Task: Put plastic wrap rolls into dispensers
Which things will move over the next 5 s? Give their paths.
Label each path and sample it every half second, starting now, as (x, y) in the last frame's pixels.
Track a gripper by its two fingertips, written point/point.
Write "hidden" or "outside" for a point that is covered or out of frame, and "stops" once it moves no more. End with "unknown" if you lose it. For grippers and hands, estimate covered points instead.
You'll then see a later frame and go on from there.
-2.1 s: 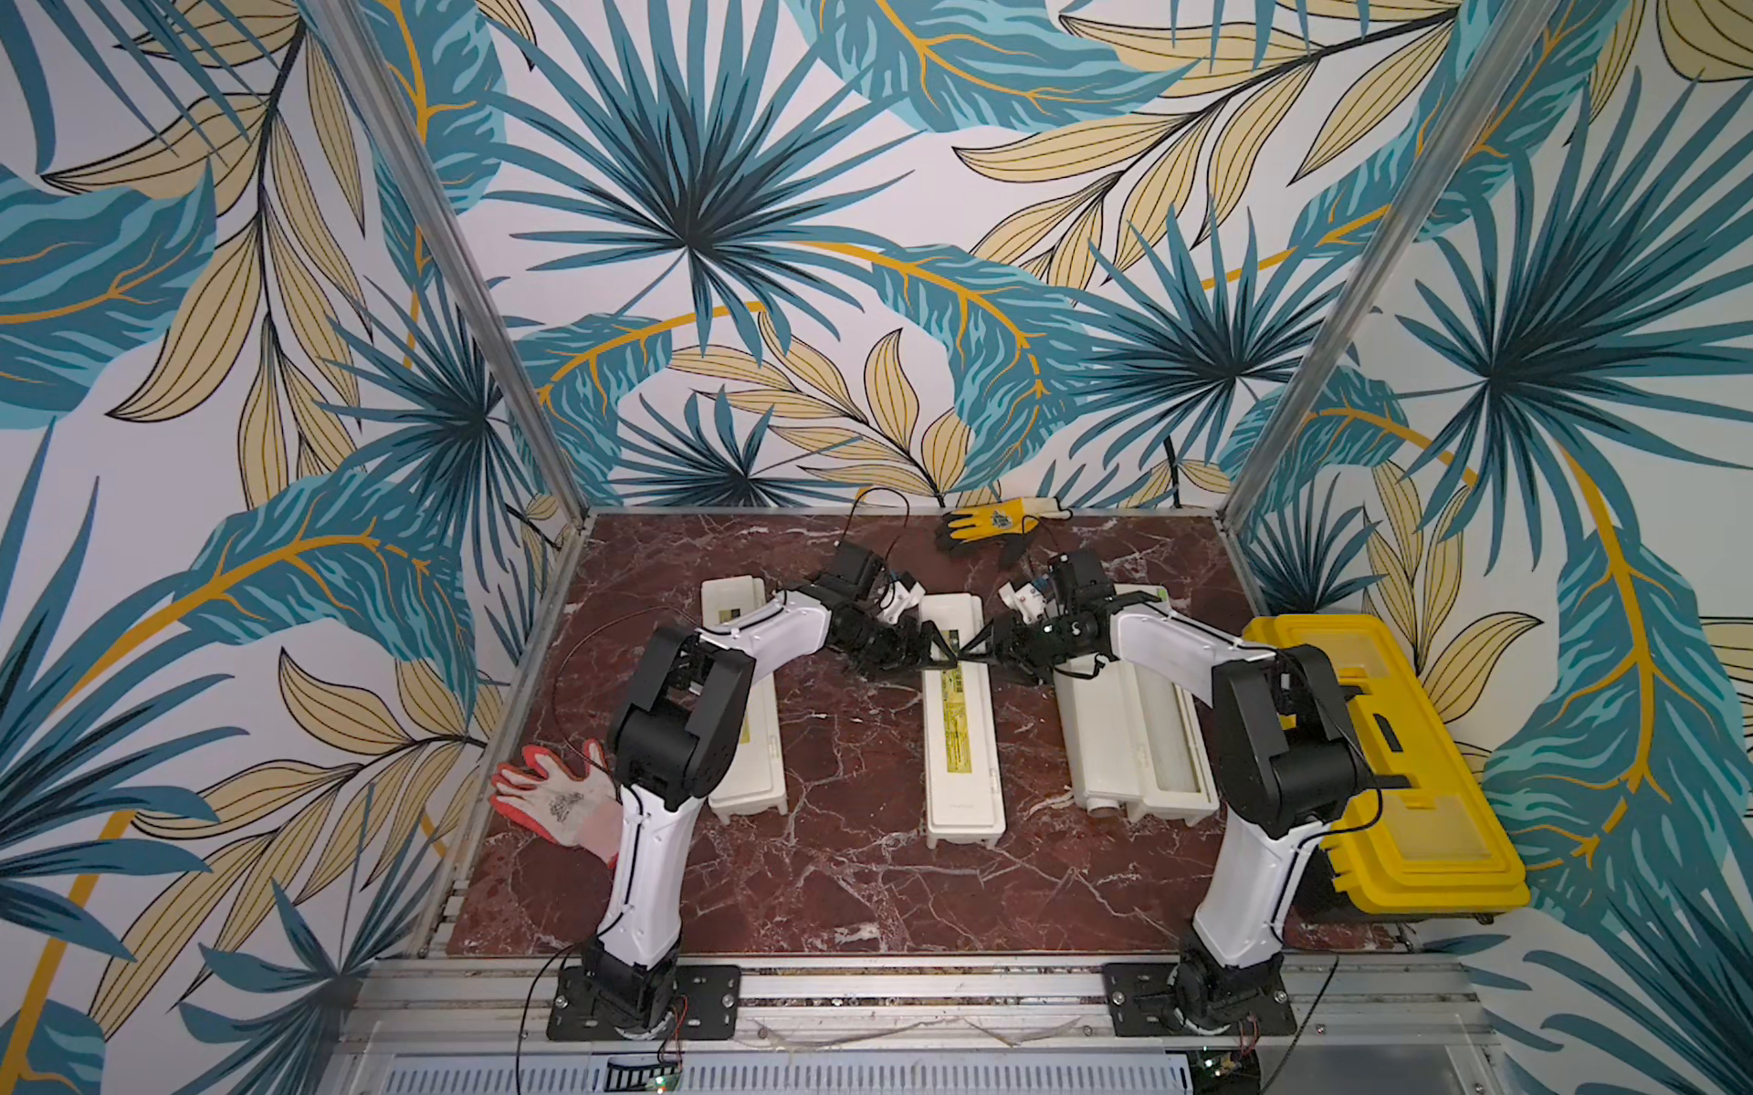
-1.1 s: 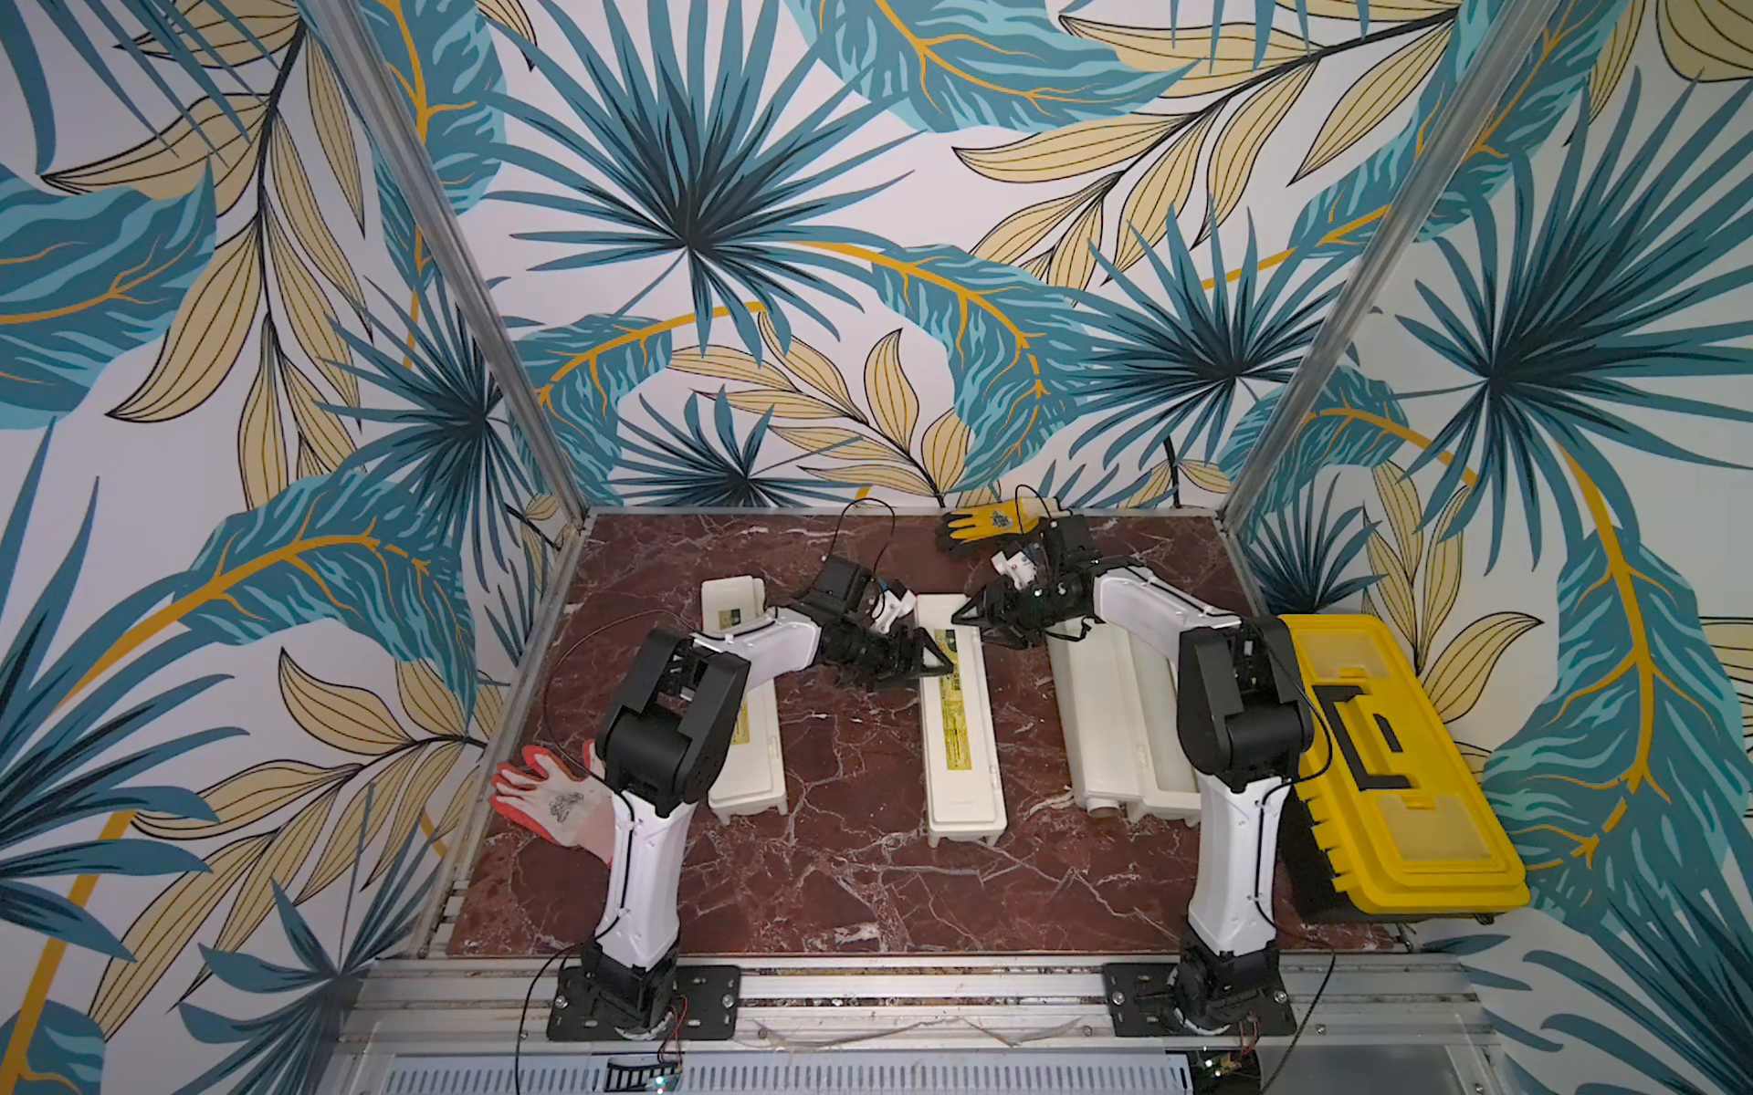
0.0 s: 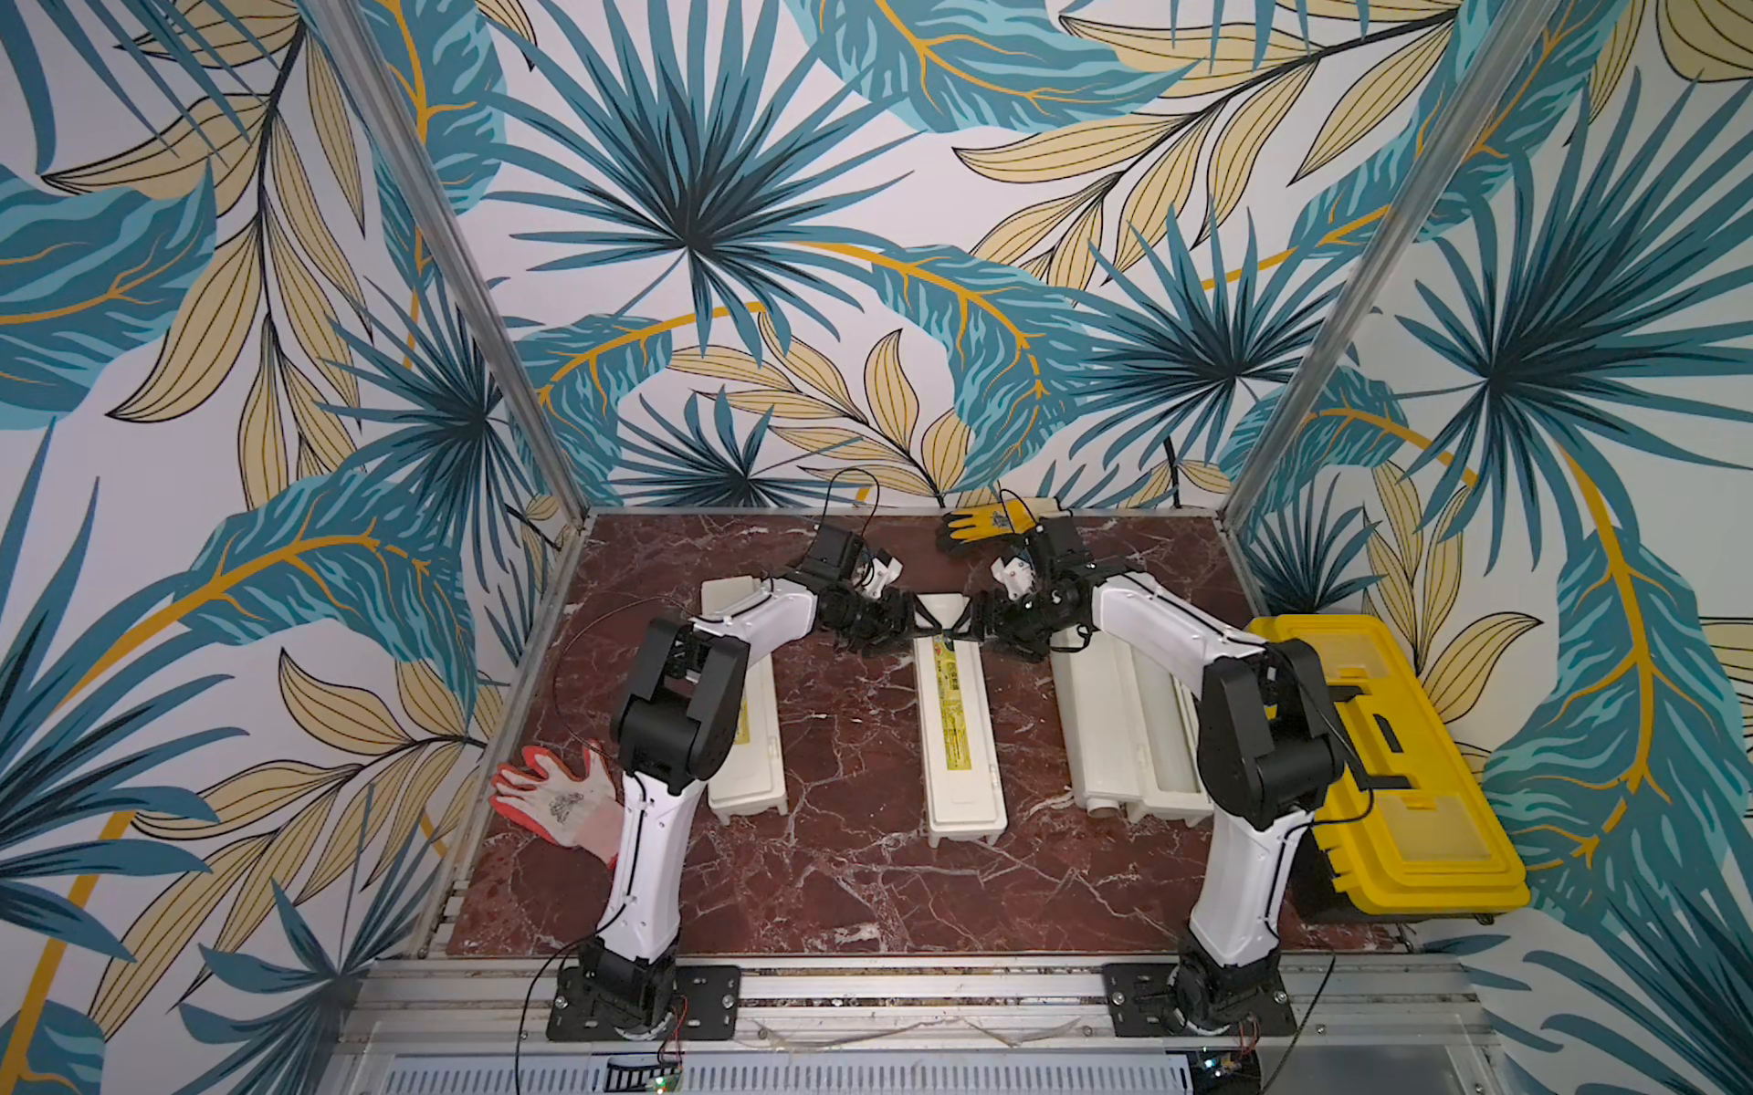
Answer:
white hinged dispenser with yellow label: (956, 714) (956, 714) (956, 714) (954, 715) (951, 717) (957, 717) (961, 717) (964, 715) (977, 714) (989, 714) (994, 712)
robot's left gripper: (910, 646)/(940, 630) (850, 621)/(897, 603) (825, 650)/(874, 632) (826, 655)/(875, 636) (858, 688)/(907, 673) (867, 689)/(917, 674) (874, 695)/(926, 680) (904, 680)/(955, 666) (932, 661)/(985, 649) (817, 613)/(873, 597) (727, 631)/(792, 612)
robot's right gripper: (953, 633)/(992, 649) (936, 660)/(991, 667) (922, 690)/(981, 690) (924, 691)/(974, 690) (920, 694)/(968, 697) (924, 691)/(971, 696) (926, 694)/(973, 698) (944, 673)/(1007, 677) (993, 653)/(1059, 654) (912, 698)/(967, 692) (912, 697)/(966, 690)

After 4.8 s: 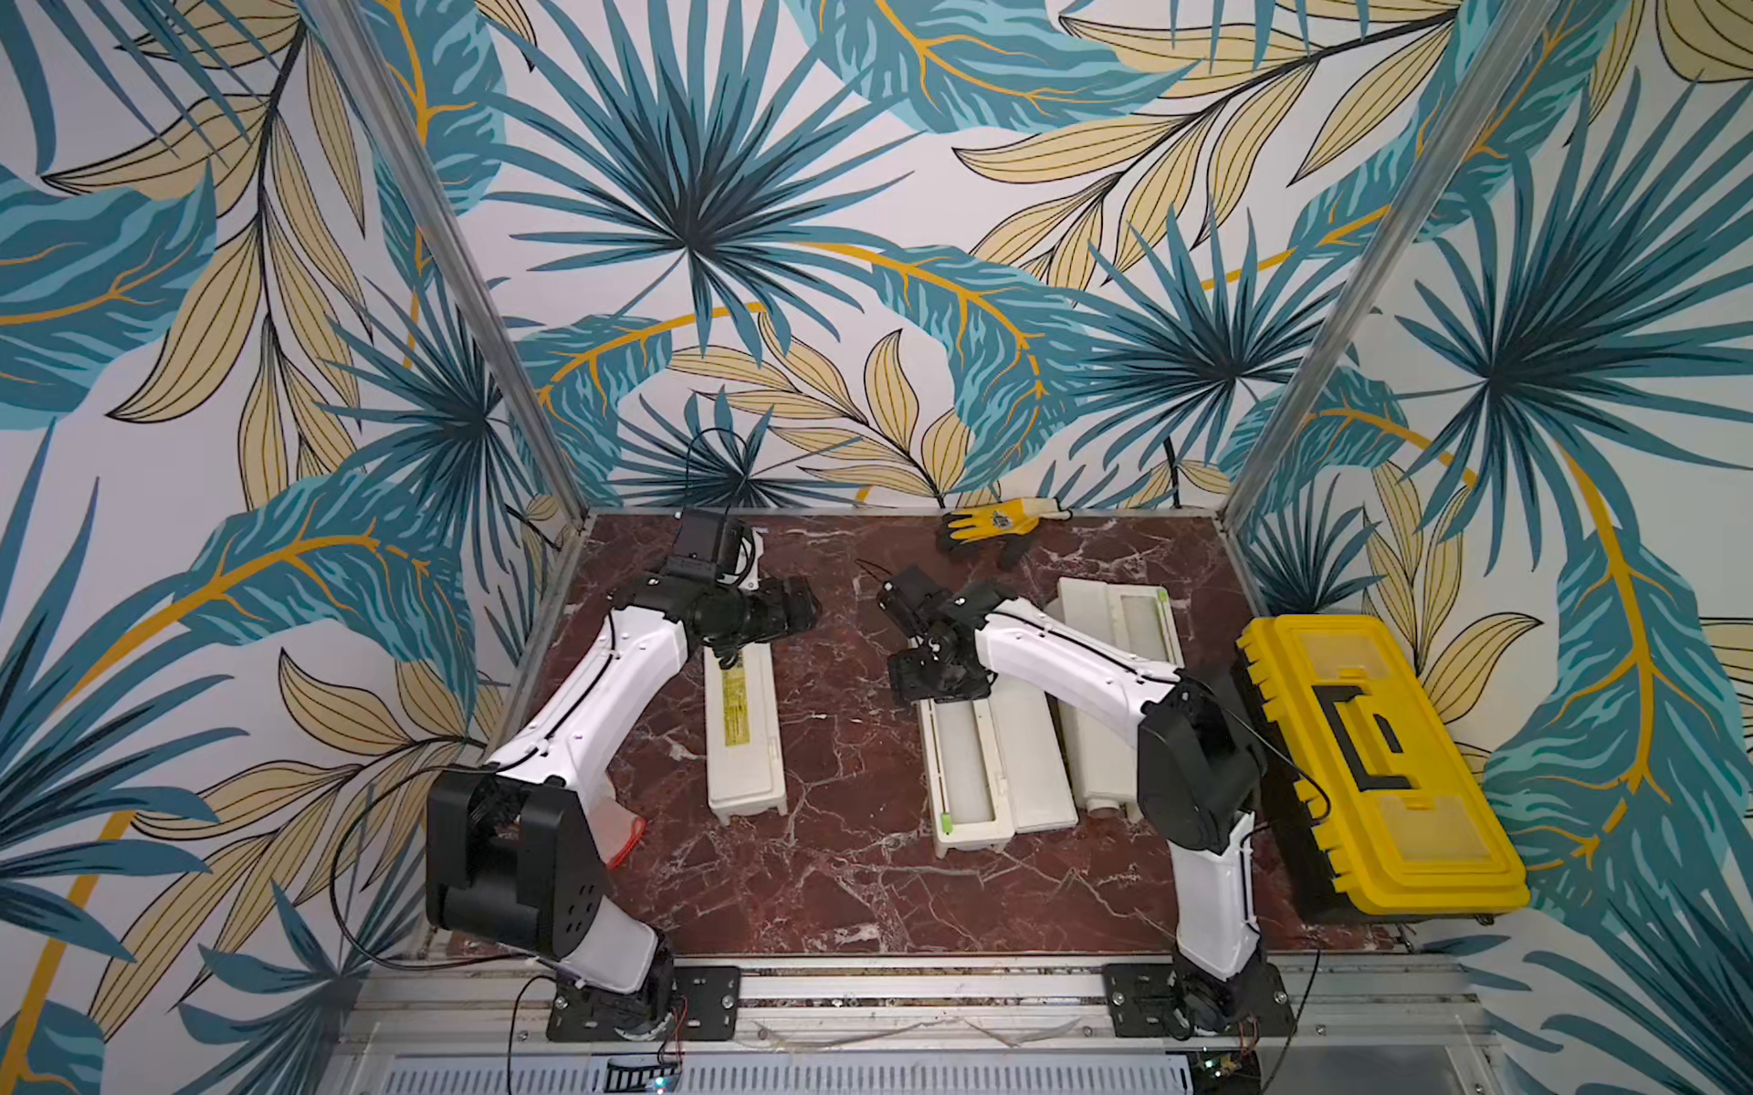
white hinged dispenser with yellow label: (989, 714) (1003, 709) (1024, 665) stops
white dispenser base: (742, 698) (742, 698) (742, 698) (745, 698) (756, 703) (820, 741) (871, 772) stops
white dispenser lid with yellow label: (740, 690) (740, 690) (740, 690) (744, 690) (756, 695) (820, 736) (871, 769) (871, 769) (871, 769) (873, 769) (886, 762)
robot's left gripper: (760, 630)/(821, 610) (696, 646)/(761, 624) (717, 658)/(777, 640) (691, 658)/(757, 641) (728, 671)/(790, 658) (810, 731)/(876, 713) (823, 727)/(890, 707) (766, 638)/(836, 623) (699, 674)/(756, 641) stops
robot's right gripper: (903, 695)/(957, 689) (929, 693)/(981, 684) (952, 648)/(1006, 634) (937, 630)/(1001, 620) (929, 633)/(994, 627) (932, 660)/(996, 652) (944, 649)/(1008, 643) (918, 664)/(985, 661) (822, 680)/(889, 669) (817, 696)/(884, 681) (831, 705)/(890, 689)

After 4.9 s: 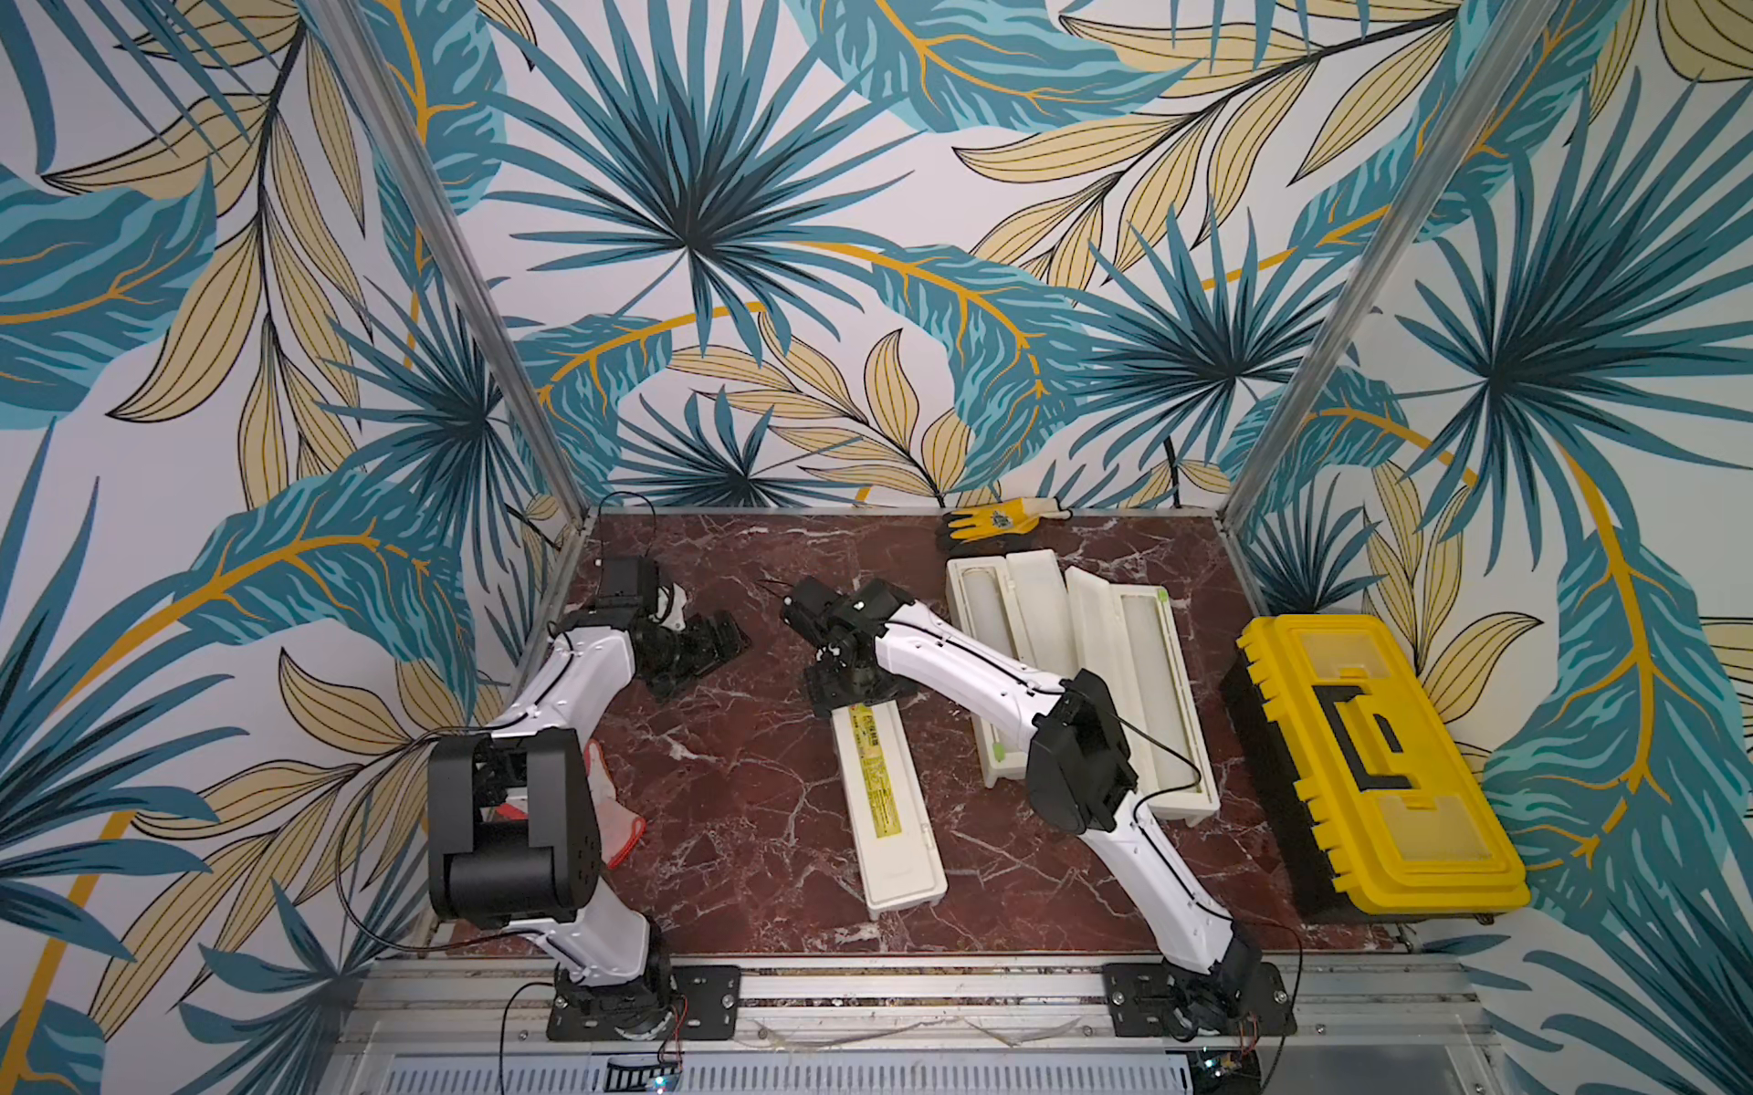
white dispenser base: (876, 769) (896, 758) (901, 724) (893, 699) (888, 690) (894, 675) (896, 667) (898, 674) (888, 691) (878, 710) (863, 719)
white dispenser lid with yellow label: (879, 766) (905, 751) (920, 719) (916, 698) (910, 688) (916, 674) (920, 667) (923, 676) (929, 685) (927, 700) (904, 710)
robot's left gripper: (698, 679)/(750, 644) (713, 669)/(761, 635) (785, 628)/(818, 606) (837, 627)/(859, 619) (859, 623)/(874, 620) (867, 619)/(887, 609) (869, 619)/(898, 603) (871, 640)/(907, 617) (881, 645)/(915, 625) (868, 679)/(913, 665) (852, 689)/(893, 677)
robot's right gripper: (830, 706)/(891, 689) (840, 704)/(898, 688) (880, 641)/(928, 644) (882, 613)/(912, 619) (875, 605)/(892, 612) (879, 588)/(894, 601) (886, 582)/(904, 599) (896, 597)/(923, 624) (887, 601)/(913, 629) (883, 630)/(913, 654) (883, 642)/(921, 661)

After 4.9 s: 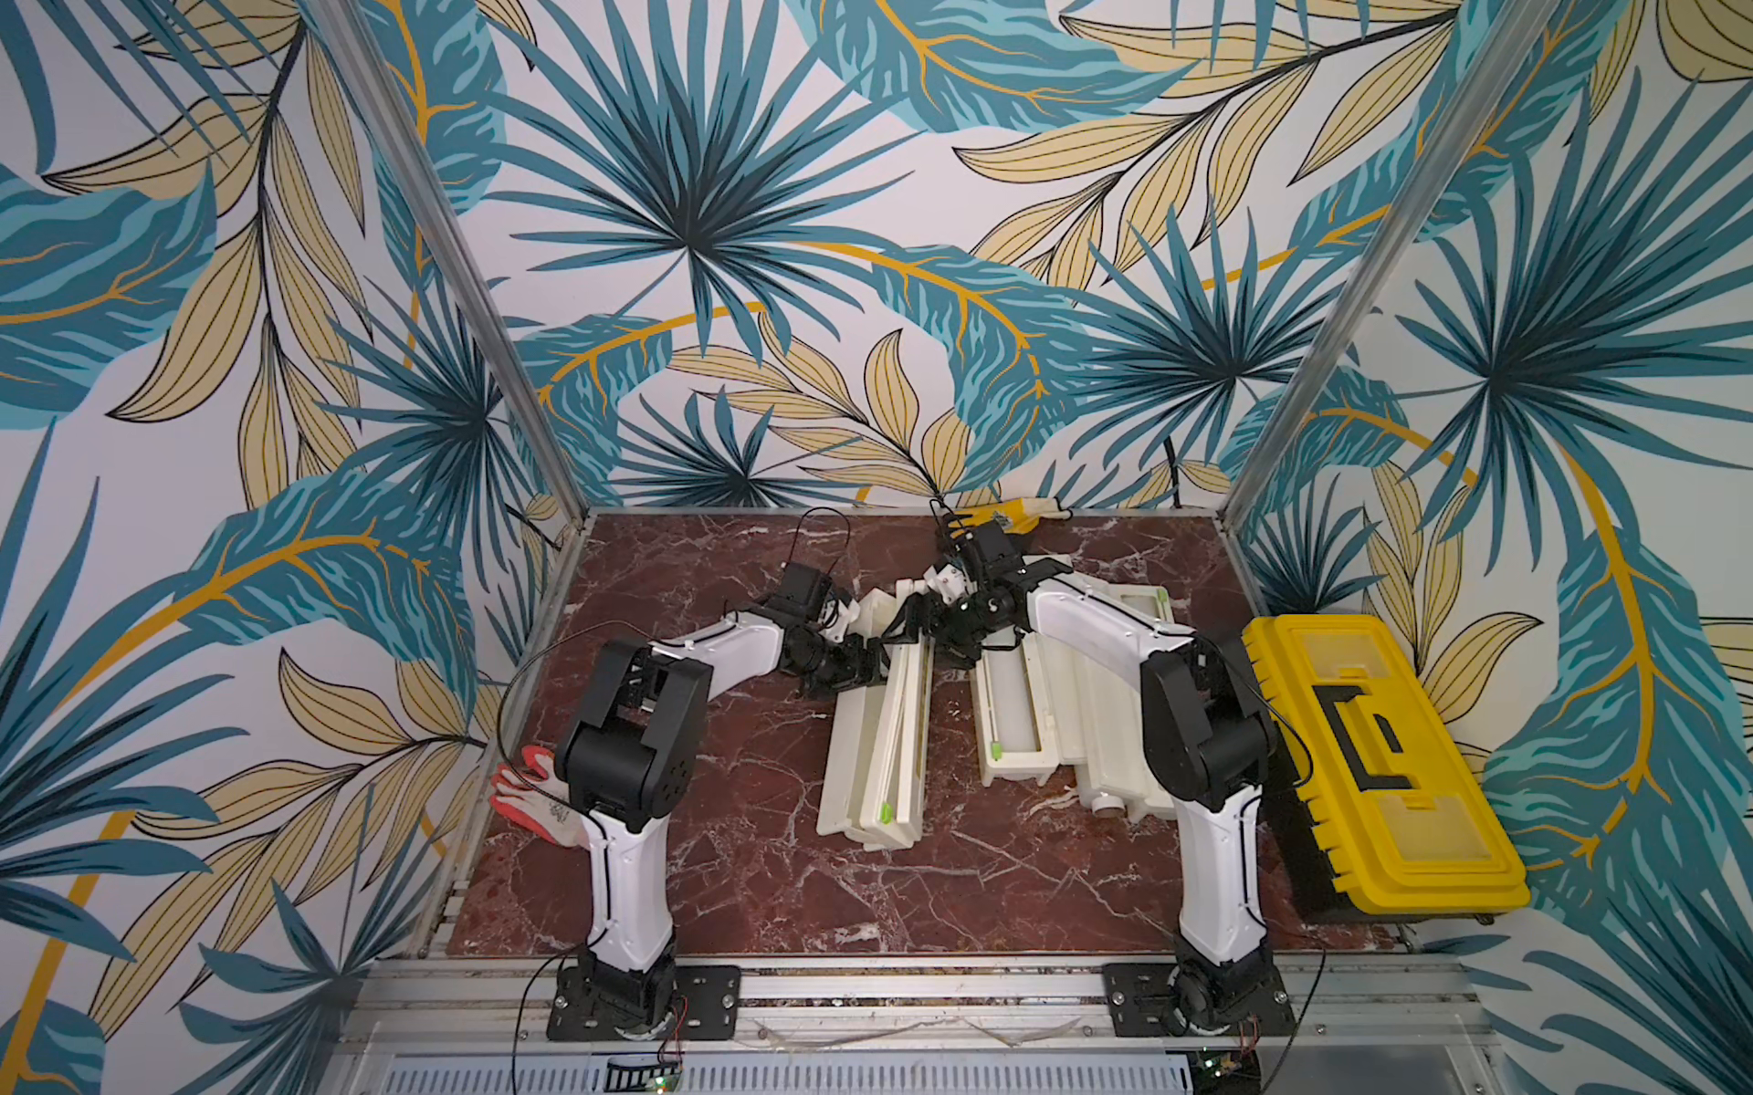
white hinged dispenser with yellow label: (1030, 665) (1030, 665) (1033, 665) (1038, 665) (1038, 665) (1038, 665) (1038, 665) (1038, 665) (1022, 646) (997, 616) (997, 616)
white dispenser lid with yellow label: (901, 709) (922, 715) (942, 720) (942, 737) (940, 740) (939, 742) (939, 742) (939, 742) (934, 742) stops
robot's left gripper: (853, 688)/(895, 676) (832, 682)/(871, 668) (800, 678)/(837, 662) (792, 679)/(829, 660) (795, 679)/(831, 658) (814, 676)/(846, 654) (817, 678)/(853, 656) (809, 682)/(847, 659) (791, 688)/(830, 664) stops
robot's right gripper: (883, 640)/(920, 659) (893, 642)/(933, 659) (912, 650)/(957, 655) (896, 669)/(957, 666) (898, 666)/(962, 663) (989, 735)/(1059, 742) (1015, 735)/(1078, 747) (968, 675)/(1012, 677) (946, 651)/(969, 649) (906, 632)/(950, 622) (956, 659)/(1019, 653)

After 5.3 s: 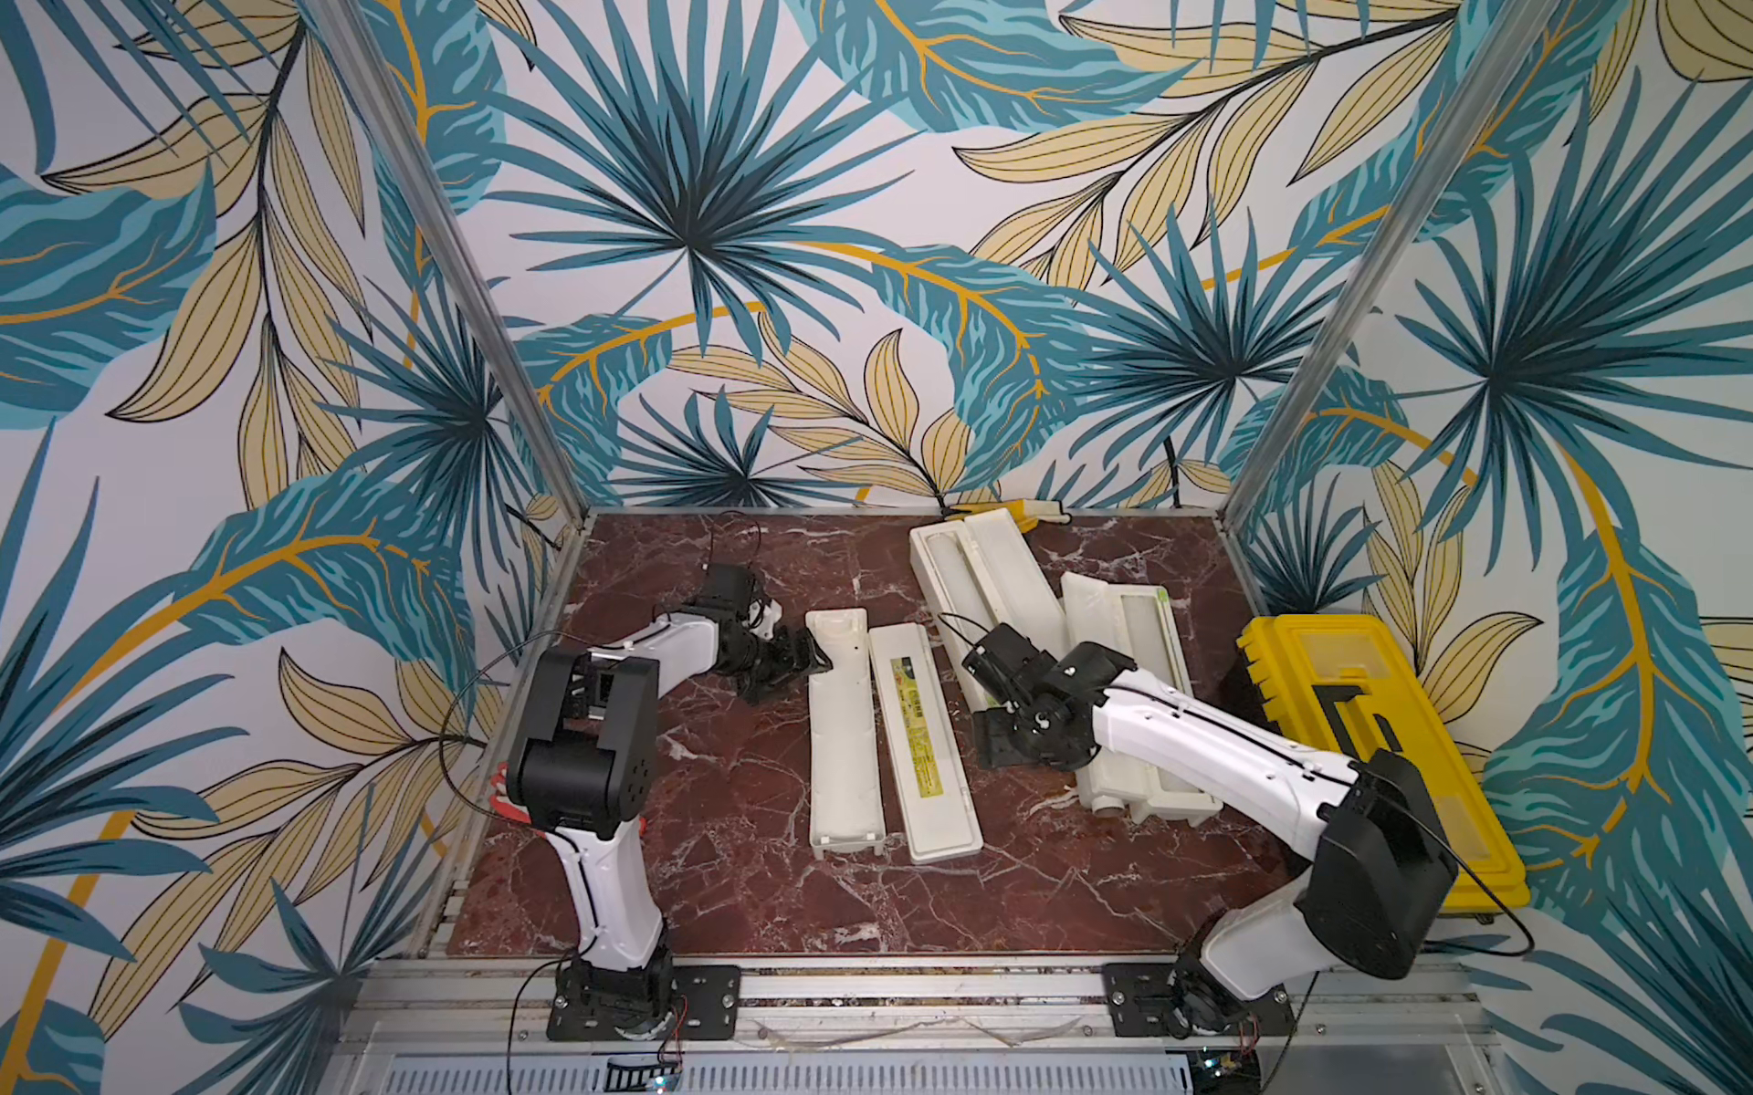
plastic wrap roll: (1096, 709) (1096, 709) (1098, 704) (1101, 704) (1100, 704) (1099, 704) (1094, 706) (1082, 712) (1062, 740) stops
robot's right gripper: (987, 752)/(1051, 747) (1025, 764)/(1092, 767) (1053, 766)/(1123, 774) (1055, 755)/(1126, 759) (1057, 762)/(1127, 759) (1072, 774)/(1142, 773) (1069, 782)/(1127, 781) (1051, 791)/(1099, 791) (1003, 834)/(1078, 840) (1008, 789)/(1080, 805) (1015, 759)/(1077, 775)

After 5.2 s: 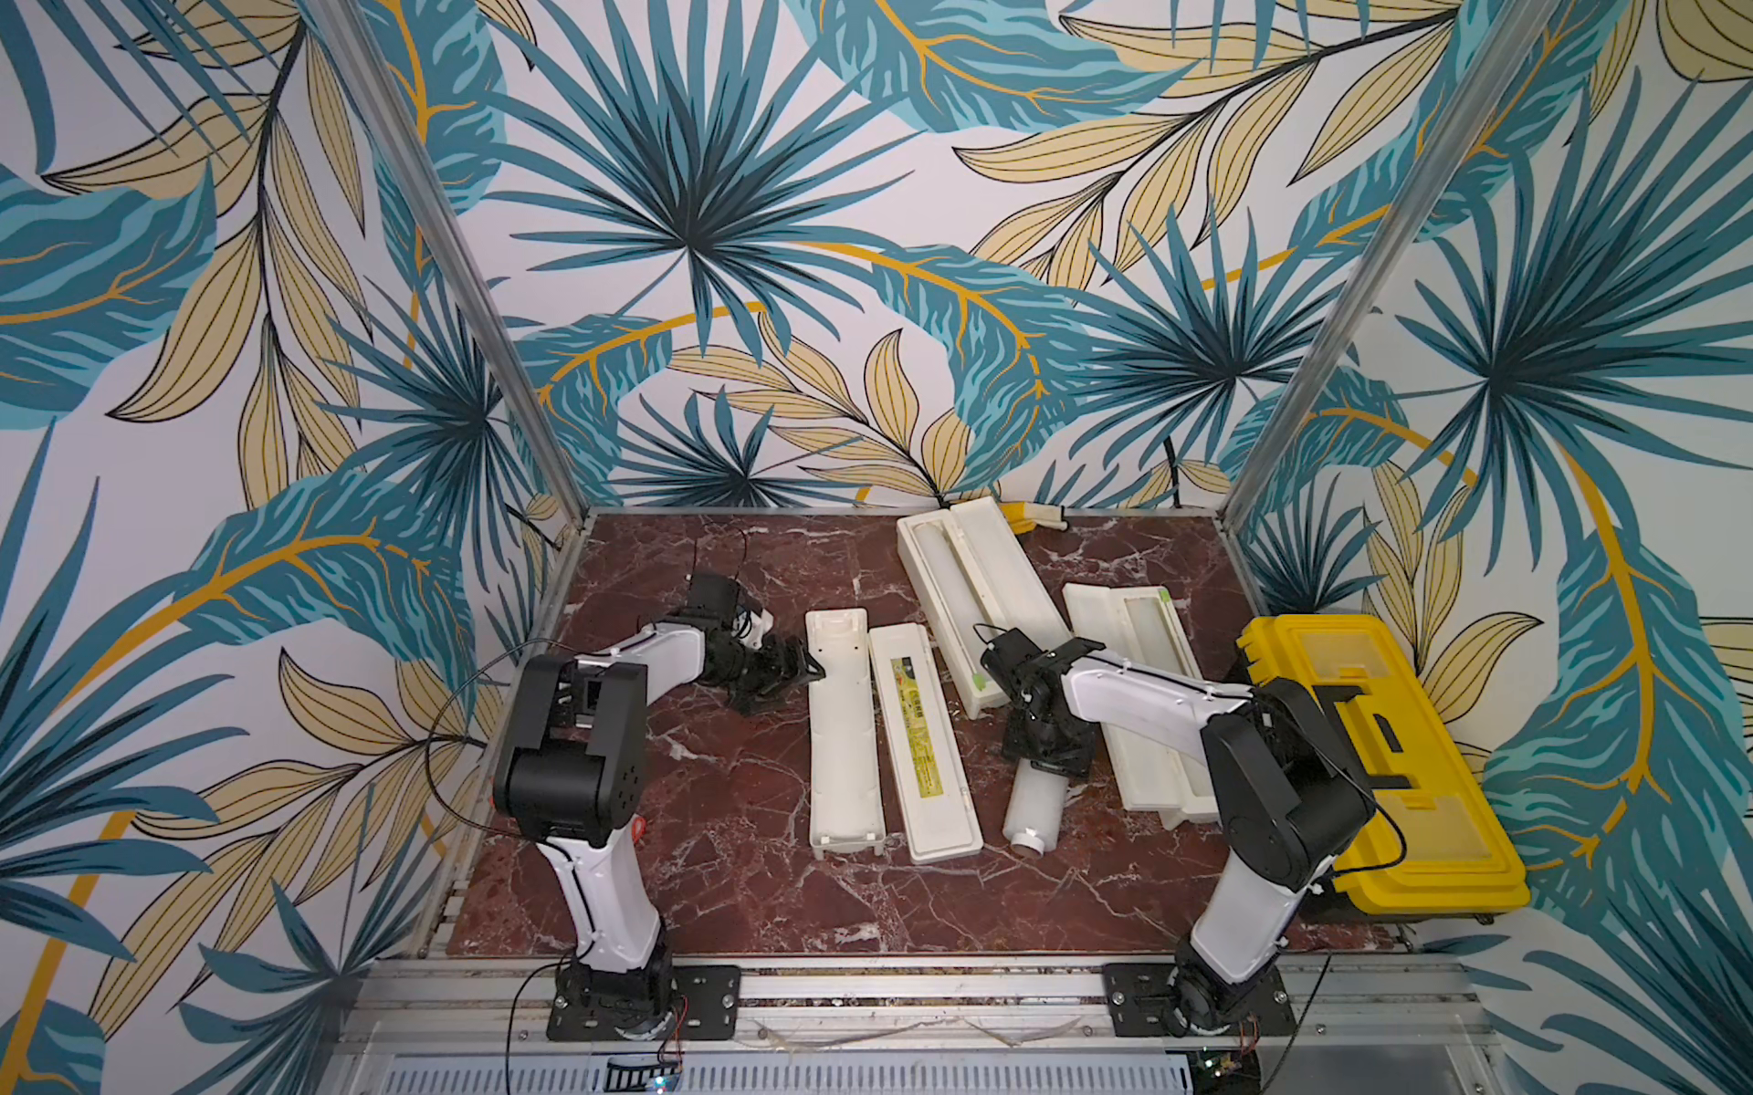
white hinged dispenser with yellow label: (983, 602) (983, 602) (961, 600) (945, 608) stops
plastic wrap roll: (1057, 745) (1046, 776) (1038, 786) (1057, 761) (926, 676) (846, 690) (844, 723) (845, 738) stops
robot's left gripper: (785, 699)/(823, 674) (786, 699)/(823, 673) (786, 699)/(823, 672) (786, 699)/(823, 672) (780, 696)/(819, 668) (720, 675)/(760, 640) (721, 688)/(761, 653) (725, 703)/(765, 668) (748, 709)/(789, 677) stops
robot's right gripper: (1022, 761)/(1069, 773) (1013, 805)/(1064, 814) (1007, 809)/(1062, 814) (1025, 779)/(1083, 787) (899, 697)/(952, 697) (819, 713)/(868, 710) (816, 739)/(865, 736) (806, 734)/(876, 729) (807, 722)/(875, 711) (821, 746)/(871, 735) (823, 742)/(869, 734)

